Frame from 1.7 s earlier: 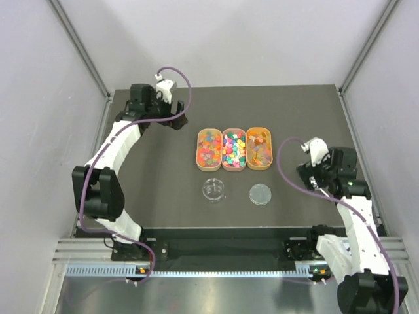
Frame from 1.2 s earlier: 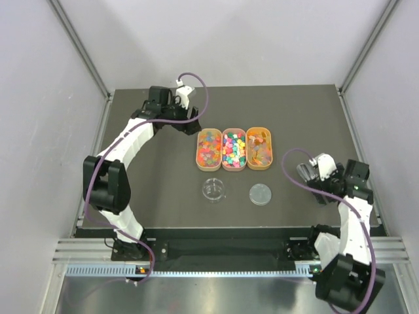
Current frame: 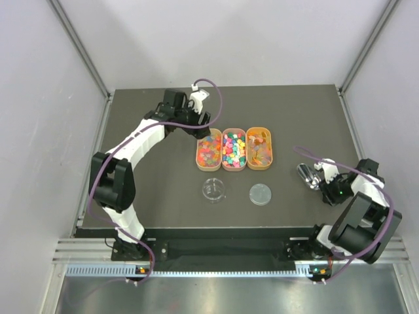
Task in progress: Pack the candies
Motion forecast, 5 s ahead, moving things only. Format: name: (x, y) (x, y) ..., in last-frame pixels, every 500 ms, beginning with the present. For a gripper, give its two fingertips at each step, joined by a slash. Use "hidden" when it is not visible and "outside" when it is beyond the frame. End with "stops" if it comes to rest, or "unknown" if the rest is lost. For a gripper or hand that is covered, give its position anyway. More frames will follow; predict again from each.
metal scoop: (311, 179) (302, 137) (277, 127) (272, 125) (268, 123) (264, 121) (260, 118) (259, 116) stops
robot's left gripper: (198, 125)/(210, 133) (214, 110)/(225, 117) (241, 102)/(248, 106) (248, 109)/(254, 112) (252, 113)/(255, 116) (252, 114)/(252, 114) (247, 110)/(247, 110) (245, 107)/(245, 107) stops
robot's right gripper: (324, 200)/(330, 196) (340, 156)/(340, 156) (295, 144)/(296, 144) (292, 144)/(292, 143) (289, 136)/(289, 135) (291, 135)/(292, 134) (285, 133)/(285, 132) (277, 143)/(283, 131) (272, 125)/(283, 108) (269, 124)/(276, 110) (269, 126)/(274, 116)

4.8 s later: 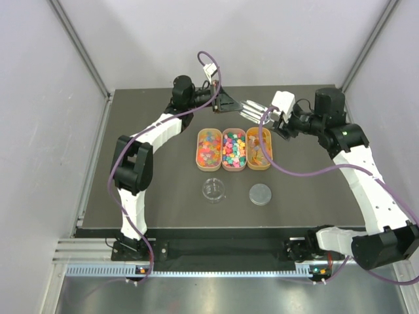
metal scoop: (257, 113) (257, 113) (257, 113) (258, 115) (258, 116) (258, 116) (258, 116) (258, 116) (254, 120) (263, 130) (275, 139)
robot's left gripper: (243, 106)/(243, 106) (243, 107)/(243, 107) (243, 107)/(243, 107) (243, 109)/(243, 109) (243, 109)/(243, 109) (243, 110)/(243, 110) (243, 110)/(243, 110) (243, 111)/(243, 111) (238, 106)/(242, 103) (215, 88)/(227, 97) (187, 126)/(187, 126)
robot's right gripper: (269, 127)/(275, 114) (268, 126)/(272, 117) (269, 123)/(271, 119) (270, 123)/(272, 119) (269, 126)/(273, 119) (270, 125)/(272, 120) (270, 126)/(272, 122) (270, 127)/(272, 124) (269, 128)/(270, 126) (270, 144)/(271, 144) (276, 151)/(278, 151)

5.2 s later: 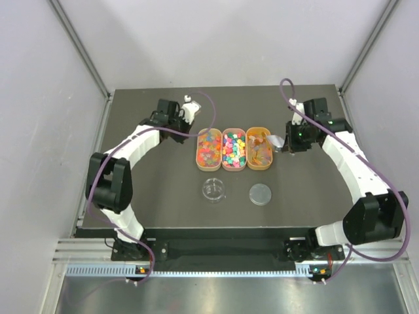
metal scoop: (279, 143) (287, 148) (293, 155) (297, 148) (298, 138) (297, 149) (298, 155) (300, 152) (297, 153) (295, 154) (293, 154)
peach tray of translucent orange and mixed candies: (209, 150) (214, 151) (225, 151) (236, 151) stops
pink tray of colourful star candies: (234, 149) (238, 149) (249, 148) (260, 146) stops
yellow tray of lollipop candies: (259, 148) (263, 148) (274, 147) (284, 144) stops
robot's left gripper: (188, 137)/(188, 137) (193, 155)/(193, 155) (212, 159)/(212, 159) (223, 157)/(223, 157) (218, 150)/(220, 153) (227, 98)/(233, 105) (244, 94)/(251, 101) (260, 101)/(268, 108) (263, 101)/(270, 107) (262, 100)/(268, 106) (251, 103)/(257, 108)
robot's right gripper: (283, 151)/(285, 151) (292, 155)/(294, 155) (297, 166)/(299, 166) (305, 154)/(307, 153) (305, 142)/(307, 142) (303, 161)/(305, 161) (305, 162)/(307, 162) (306, 155)/(308, 154) (298, 154)/(300, 153) (302, 159)/(304, 158) (301, 157)/(303, 157)

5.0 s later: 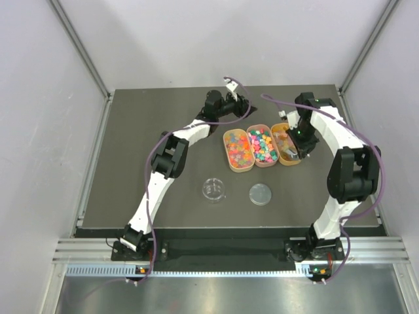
metal scoop: (293, 154) (290, 149) (286, 146) (284, 141) (283, 140) (282, 138) (284, 135) (270, 144) (242, 165) (228, 176) (222, 177)
robot's left gripper: (251, 103)/(257, 108) (249, 107)/(254, 112) (244, 109)/(250, 115) (242, 109)/(248, 116) (242, 109)/(248, 116) (243, 114)/(249, 122) (240, 110)/(246, 119) (199, 116)/(207, 122) (153, 131)/(163, 132) (143, 136)/(154, 137) (142, 143)/(153, 143)
robot's right gripper: (301, 158)/(303, 157) (298, 159)/(300, 158) (294, 160)/(296, 160) (292, 156)/(293, 155) (290, 153)/(291, 153) (289, 157)/(290, 157) (294, 145)/(296, 144) (293, 160)/(294, 159) (266, 169)/(266, 167) (259, 170)/(259, 169) (252, 171)/(252, 170)

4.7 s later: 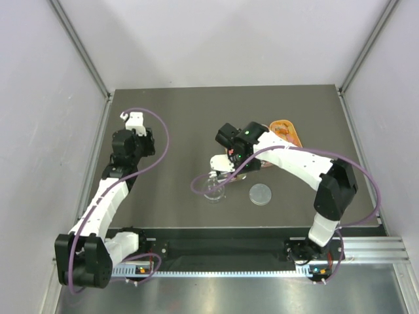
metal scoop: (225, 177) (221, 177) (221, 173) (223, 165) (225, 152) (230, 137) (244, 131) (259, 135) (271, 143) (279, 152) (279, 157)
robot's left gripper: (142, 139)/(153, 140) (142, 144)/(153, 145) (142, 147)/(153, 147) (161, 145)/(162, 145) (206, 124)/(206, 124) (233, 130)/(233, 130) (242, 133)/(242, 133) (250, 134)/(250, 134) (240, 107)/(240, 108) (238, 116)/(238, 116) (249, 110)/(249, 110)
robot's right gripper: (255, 169)/(255, 167) (249, 168)/(248, 166) (247, 165)/(246, 163) (251, 160)/(250, 159) (258, 157)/(258, 155) (255, 142)/(256, 141) (259, 136)/(260, 134) (263, 131)/(264, 129) (278, 139)/(279, 138) (285, 149)/(286, 148) (283, 154)/(284, 153)

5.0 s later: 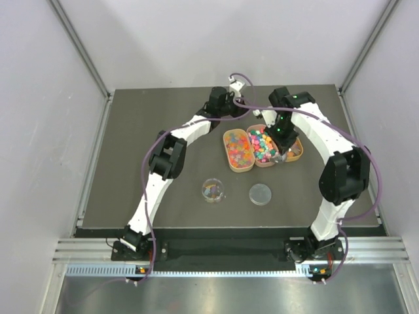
metal scoop: (279, 157) (272, 156) (268, 155) (265, 154) (264, 155) (265, 155) (266, 153) (262, 148) (259, 147) stops
robot's left gripper: (249, 110)/(249, 110) (258, 118)/(258, 118) (258, 123)/(258, 123) (259, 123)/(259, 123) (258, 126)/(258, 126) (255, 128)/(255, 128) (229, 113)/(230, 114) (236, 106)/(237, 106) (221, 116)/(221, 116) (220, 110)/(220, 110) (213, 107)/(213, 108)
robot's right gripper: (283, 154)/(284, 153) (280, 157)/(281, 156) (275, 158)/(276, 158) (272, 159)/(274, 159) (272, 162)/(273, 161) (275, 160)/(276, 160) (276, 159)/(277, 158) (272, 157)/(273, 156) (267, 158)/(269, 157) stops

